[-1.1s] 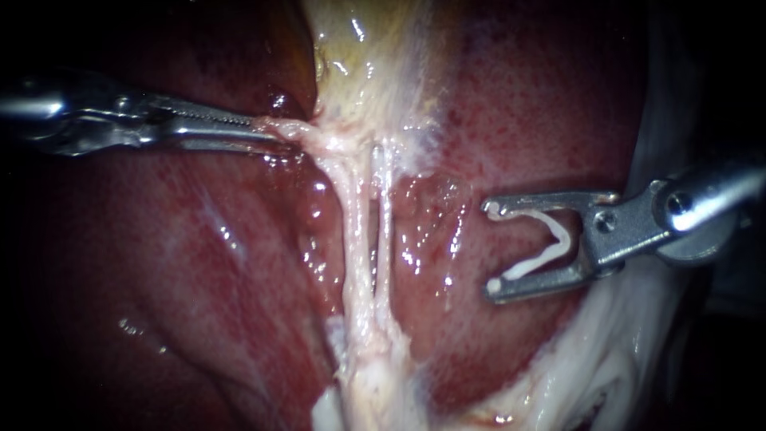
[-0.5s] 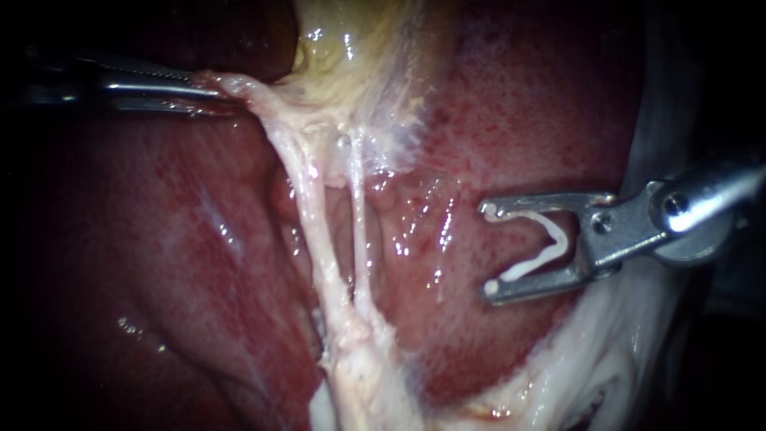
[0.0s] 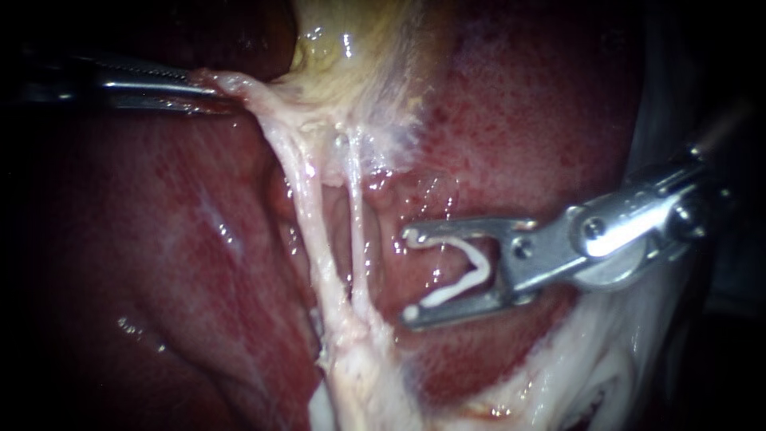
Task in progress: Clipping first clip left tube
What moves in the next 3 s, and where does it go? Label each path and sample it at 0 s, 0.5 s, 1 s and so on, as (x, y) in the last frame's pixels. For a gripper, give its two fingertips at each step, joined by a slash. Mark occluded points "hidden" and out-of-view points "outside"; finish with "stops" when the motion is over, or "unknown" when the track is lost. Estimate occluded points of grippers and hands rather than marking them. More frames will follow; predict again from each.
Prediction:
white surgical clip: (451, 271) (387, 289) (372, 297) (332, 309) (321, 329) (317, 333) (316, 334)
thick pale tube (cystic duct): (314, 227) (314, 228) (314, 229) (312, 233) (306, 240) (307, 243) (310, 245)
right gripper: (405, 235)/(405, 318) (346, 258)/(337, 333) (333, 268)/(327, 339) (290, 283)/(287, 354) (276, 301)/(270, 375) (272, 316)/(268, 366) (272, 330)/(270, 348)

